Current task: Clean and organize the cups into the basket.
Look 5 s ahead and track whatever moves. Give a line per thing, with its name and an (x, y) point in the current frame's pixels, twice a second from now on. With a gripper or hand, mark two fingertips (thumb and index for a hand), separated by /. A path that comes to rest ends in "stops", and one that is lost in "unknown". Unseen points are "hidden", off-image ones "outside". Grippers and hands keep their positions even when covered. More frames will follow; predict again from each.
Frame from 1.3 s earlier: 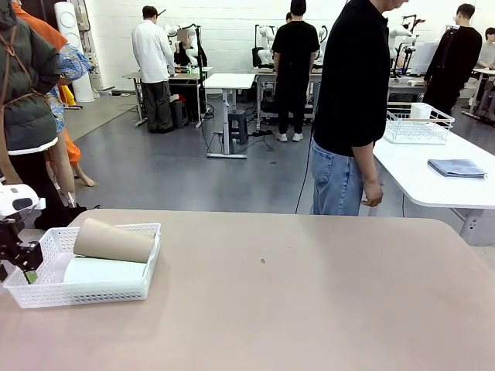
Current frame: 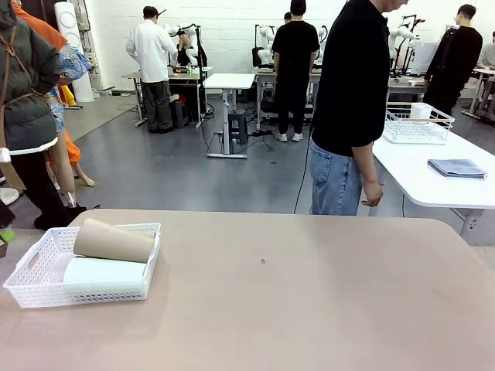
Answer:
human hand: (380, 201)/(368, 205) (377, 201)/(366, 205) (375, 201)/(364, 205) (371, 202)/(360, 206) (370, 203)/(359, 206) (369, 203)/(358, 206) (371, 203)/(361, 206) (374, 202)/(364, 206) (376, 202)/(365, 205) stops
robot's left gripper: (5, 238)/outside outside outside outside outside outside outside outside outside outside outside

